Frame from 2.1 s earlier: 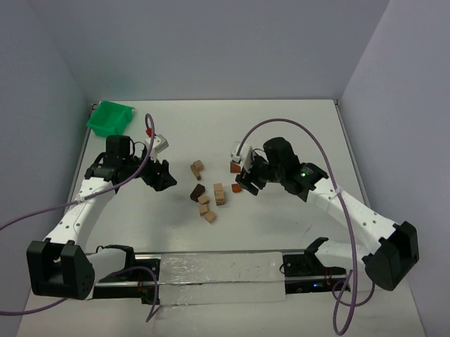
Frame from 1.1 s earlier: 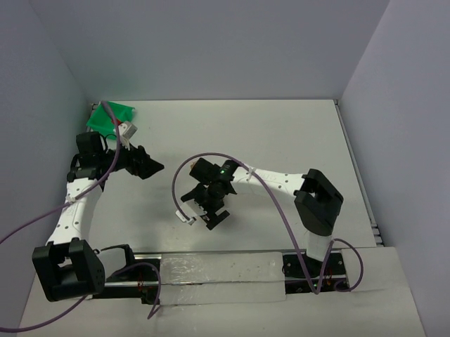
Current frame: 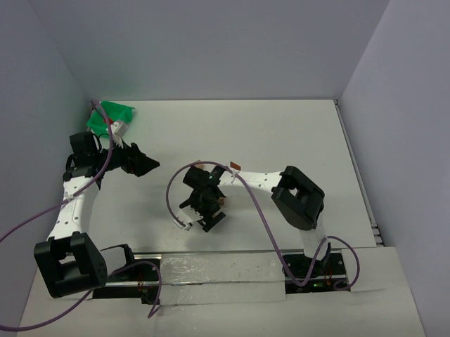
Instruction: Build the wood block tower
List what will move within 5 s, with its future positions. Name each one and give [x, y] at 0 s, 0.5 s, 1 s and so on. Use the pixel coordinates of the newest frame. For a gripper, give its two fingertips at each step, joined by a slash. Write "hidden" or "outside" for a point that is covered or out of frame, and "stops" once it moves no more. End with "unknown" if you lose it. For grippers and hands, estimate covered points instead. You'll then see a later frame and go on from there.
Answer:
robot's right gripper: [212, 224]/[196, 210] [215, 227]/[198, 211] [213, 224]/[198, 210] [211, 222]/[199, 210] [211, 225]/[198, 209] [212, 225]/[198, 209] [212, 223]/[197, 209] [213, 221]/[198, 208] [212, 220]/[199, 208] [203, 218]/[194, 203] [211, 192]/[210, 175]

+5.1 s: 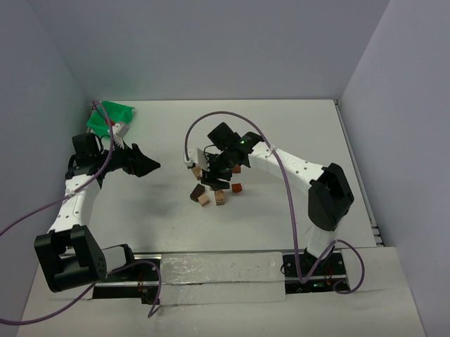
robot's left gripper: [148, 157]/[160, 163] [148, 157]/[160, 163] [148, 157]/[160, 163] [148, 158]/[160, 163] [148, 158]/[160, 164] [148, 158]/[160, 164] [148, 158]/[160, 164] [148, 158]/[160, 164] [148, 158]/[160, 163] [151, 150]/[164, 158] [179, 144]/[188, 152]
robot's right gripper: [214, 190]/[212, 174] [220, 196]/[218, 180] [221, 195]/[218, 179] [221, 195]/[218, 179] [220, 195]/[217, 179] [220, 196]/[217, 180] [219, 196]/[216, 180] [219, 198]/[216, 178] [217, 201]/[213, 178] [208, 176]/[209, 149] [254, 170]/[268, 152]

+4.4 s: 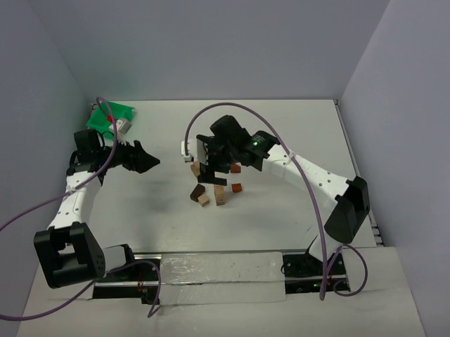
light wooden cube: [198, 166] [198, 166] [198, 166] [198, 166] [198, 166] [198, 167] [194, 163] [192, 198] [193, 203] [195, 206] [196, 206]
robot's left gripper: [146, 153]/[160, 160] [175, 143]/[185, 151] [194, 152]/[201, 160] [195, 156]/[202, 164] [194, 163]/[200, 169] [193, 166]/[197, 171] [190, 163]/[194, 168] [188, 196]/[190, 202] [185, 210]/[188, 217] [189, 207]/[192, 213] [193, 203]/[196, 208]
robot's right gripper: [208, 181]/[207, 155] [246, 168]/[259, 148] [263, 176]/[278, 159] stops

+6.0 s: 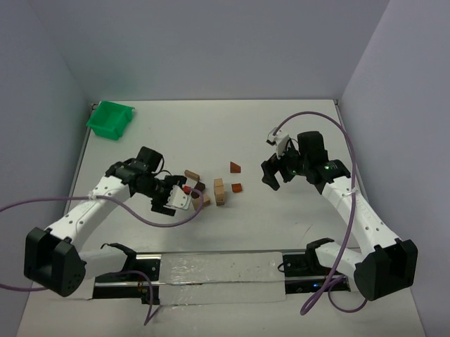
robot's left gripper: [182, 191]/[175, 211] [198, 191]/[182, 207] [203, 192]/[187, 205] [203, 193]/[187, 207] [207, 193]/[190, 206] [209, 194]/[191, 206] [209, 196]/[191, 208] [208, 197]/[191, 209] [206, 198]/[193, 208] [202, 203]/[189, 212] [199, 201]/[185, 211]

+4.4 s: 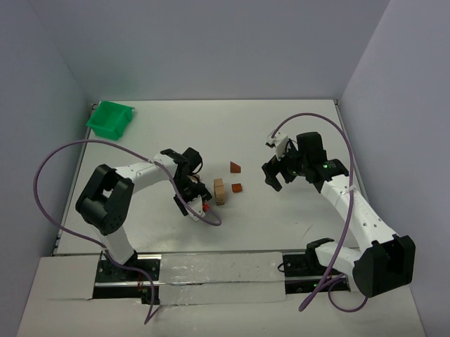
robot's left gripper: [204, 201]/[191, 210] [198, 203]/[184, 213] [206, 178]/[195, 192] [218, 174]/[210, 189] [220, 172]/[219, 188] [218, 169]/[220, 184] [217, 172]/[220, 187] [217, 174]/[220, 189] stops
robot's right gripper: [266, 181]/[281, 164] [266, 181]/[281, 164] [266, 184]/[282, 168] [268, 182]/[285, 168] [273, 180]/[291, 167] [275, 177]/[295, 166] stops

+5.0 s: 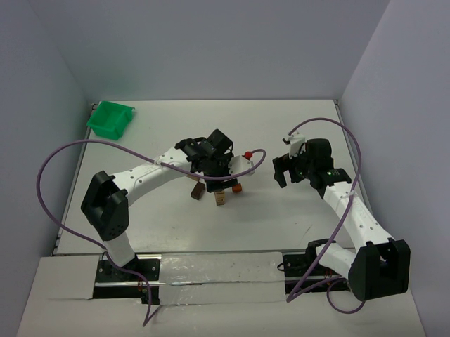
flat light wooden plank: [193, 176] [193, 176] [193, 176] [193, 176] [193, 176] [193, 176] hidden [193, 173] [192, 160] [191, 135] [191, 138]
robot's left gripper: [219, 175]/[221, 191] [219, 172]/[221, 195] [219, 167]/[222, 190] [208, 135]/[215, 160] [174, 152]/[174, 170] [184, 164]/[180, 176] [193, 170]/[188, 181] [194, 172]/[192, 176] [191, 170]/[191, 170] [188, 134]/[188, 134] [189, 138]/[189, 138]
robot's right gripper: [275, 176]/[295, 166] [275, 176]/[295, 166] [275, 176]/[295, 166] [274, 177]/[294, 166] [274, 178]/[293, 167] [274, 178]/[293, 168] [273, 178]/[293, 168] [274, 178]/[293, 168] [275, 168]/[295, 157] [261, 139]/[280, 118] [221, 154]/[231, 126]

